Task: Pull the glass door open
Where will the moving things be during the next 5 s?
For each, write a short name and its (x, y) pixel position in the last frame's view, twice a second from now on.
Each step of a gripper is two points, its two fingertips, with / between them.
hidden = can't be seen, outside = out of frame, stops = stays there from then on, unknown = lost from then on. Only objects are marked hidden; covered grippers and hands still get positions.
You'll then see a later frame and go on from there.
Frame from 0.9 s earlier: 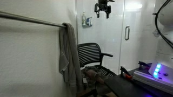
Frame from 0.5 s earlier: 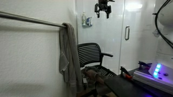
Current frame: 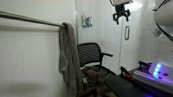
gripper: (127, 22)/(119, 25) (135, 24)/(125, 26) (140, 23)/(131, 28) (150, 26)/(140, 31) (150, 26)/(140, 31) (146, 25)/(137, 29) (146, 30)/(137, 31) (145, 31)/(136, 32) (143, 30)/(135, 32) (143, 28)/(135, 31) (138, 29)/(131, 30)

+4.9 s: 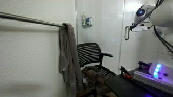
gripper: (139, 29)/(132, 31) (133, 28)/(126, 29) (137, 31)/(130, 33) (137, 33)/(130, 34) (135, 33)/(129, 34) (135, 34)/(128, 35) (133, 33)/(127, 34) (131, 35)/(128, 35) (129, 35)/(128, 35) (130, 35)/(129, 35) (134, 36)/(133, 36)

